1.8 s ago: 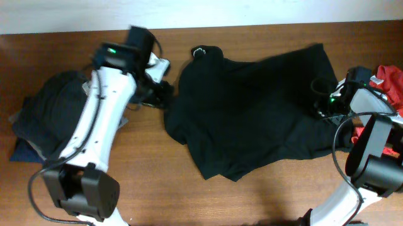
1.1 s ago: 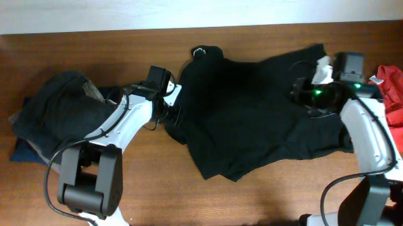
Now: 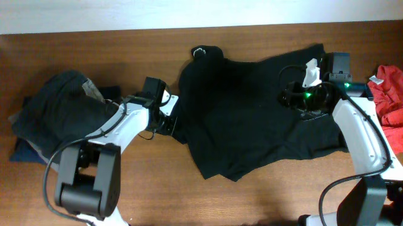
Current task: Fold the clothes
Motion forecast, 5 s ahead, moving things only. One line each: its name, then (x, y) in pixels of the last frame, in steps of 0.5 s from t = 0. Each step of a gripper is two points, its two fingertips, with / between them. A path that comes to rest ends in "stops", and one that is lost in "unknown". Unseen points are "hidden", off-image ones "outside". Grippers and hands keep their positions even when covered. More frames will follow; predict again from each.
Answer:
black t-shirt: (253, 110) (252, 110) (250, 111) (248, 111) (246, 112) (243, 115) (239, 120) stops
robot's left gripper: (170, 128)/(170, 128) (150, 107)/(155, 111) (144, 107)/(158, 115) (171, 141)/(183, 147) (183, 160)/(188, 162) (172, 182)/(172, 182) (166, 186)/(171, 187) (170, 169)/(177, 169) (175, 129)/(186, 131) (169, 112)/(183, 117) (166, 114)/(169, 115)
robot's right gripper: (279, 98)/(291, 102) (280, 98)/(293, 102) (288, 104)/(307, 113) (309, 126)/(326, 141) (308, 125)/(325, 140) (309, 122)/(327, 137) (312, 137)/(312, 137) (333, 157)/(333, 157) (312, 127)/(328, 146) (308, 123)/(322, 138) (312, 140)/(312, 140)

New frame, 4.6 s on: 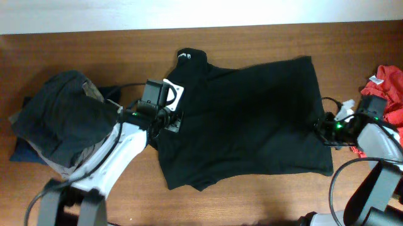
black t-shirt: (241, 121) (241, 121) (241, 122) (241, 122) (241, 122) (241, 122) (240, 122) (240, 122) (236, 125) (229, 128) (228, 129)
robot's left gripper: (171, 111)/(180, 114) (164, 113)/(167, 113) (163, 114)/(166, 115) (161, 121)/(166, 122) (134, 87)/(158, 92) (141, 137)/(165, 142) (162, 188)/(182, 189) (179, 186)/(181, 186) (155, 179)/(155, 179) (145, 170)/(147, 170) (161, 185)/(171, 185)
robot's right gripper: (307, 126)/(313, 132) (313, 147)/(313, 147) (324, 154)/(324, 154) (330, 150)/(330, 150) (342, 102)/(342, 102) (321, 115)/(335, 122) (311, 121)/(324, 132) (311, 121)/(325, 131) (315, 123)/(329, 134) (312, 134)/(330, 149) (309, 140)/(327, 155)

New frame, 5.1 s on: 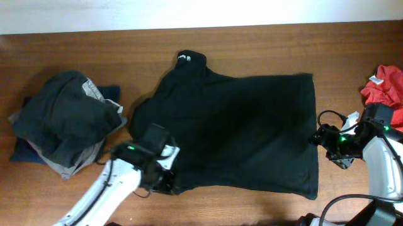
black t-shirt: (228, 129) (228, 129) (228, 129) (228, 130) (227, 130) (227, 129) (227, 129) (227, 128) (225, 122) (223, 116) (223, 114)
robot's left gripper: (167, 186)/(179, 189) (176, 191)/(187, 194) (177, 191)/(184, 192) (172, 197)/(172, 197) (172, 170)/(173, 170) (172, 168)/(173, 168) (172, 167)/(173, 167) (172, 167)/(173, 167) (170, 163)/(171, 163) (169, 160)/(170, 160) (179, 133)/(183, 135)
robot's right gripper: (309, 140)/(327, 155) (309, 140)/(327, 155) (309, 139)/(327, 154) (309, 139)/(327, 154) (304, 150)/(321, 167) (289, 177)/(305, 196) (290, 188)/(297, 197) (291, 193)/(291, 193) (298, 159)/(298, 160) (314, 142)/(314, 142) (318, 131)/(319, 131)

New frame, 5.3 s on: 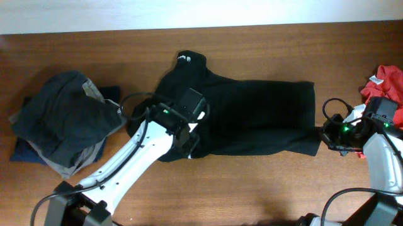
robot's left gripper: (169, 133)/(186, 143) (189, 160)/(191, 161) (182, 144)/(182, 144) (158, 133)/(160, 134) (178, 154)/(181, 155) (173, 156)/(182, 162) (167, 150)/(178, 157) (168, 159)/(168, 159) (161, 143)/(161, 143) (149, 118)/(150, 118) (144, 120)/(156, 121)
robot's right gripper: (317, 131)/(318, 132) (317, 131)/(317, 132) (317, 131)/(317, 132) (316, 131)/(317, 132) (316, 131)/(317, 132) (316, 131)/(317, 132) (316, 132)/(317, 132) (316, 132)/(317, 132) (321, 130)/(321, 131) (322, 128)/(322, 128) (317, 121)/(327, 132)

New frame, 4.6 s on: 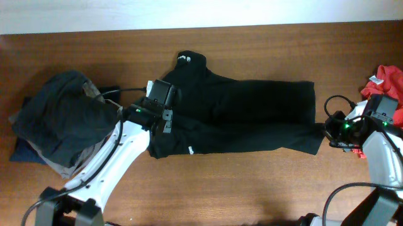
robot's left gripper: (150, 116)/(152, 116) (152, 122)/(161, 124) (173, 126)/(186, 134) (164, 118)/(178, 126) (171, 119)/(171, 119) (171, 93)/(171, 93) (185, 108)/(191, 112) (189, 117)/(195, 121) (194, 121)/(200, 126) (191, 121)/(201, 130) (196, 124)/(197, 124)
robot's right gripper: (322, 128)/(322, 128) (316, 122)/(327, 134) (315, 124)/(326, 137) stops

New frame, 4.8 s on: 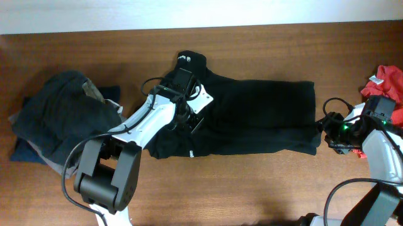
robot's left gripper: (195, 121)/(199, 125) (193, 123)/(199, 128) (195, 124)/(195, 124) (198, 106)/(198, 106) (180, 97)/(201, 113) (151, 125)/(170, 128) (163, 135)/(167, 136) (148, 132)/(148, 132) stops
robot's right gripper: (314, 125)/(326, 138) (314, 125)/(326, 138) (314, 125)/(326, 138) (314, 125)/(326, 138) (314, 125)/(326, 138) (314, 126)/(325, 140) (313, 127)/(325, 140) (315, 127)/(328, 139) (293, 134)/(308, 145) (291, 138)/(301, 147) (292, 140)/(300, 147)

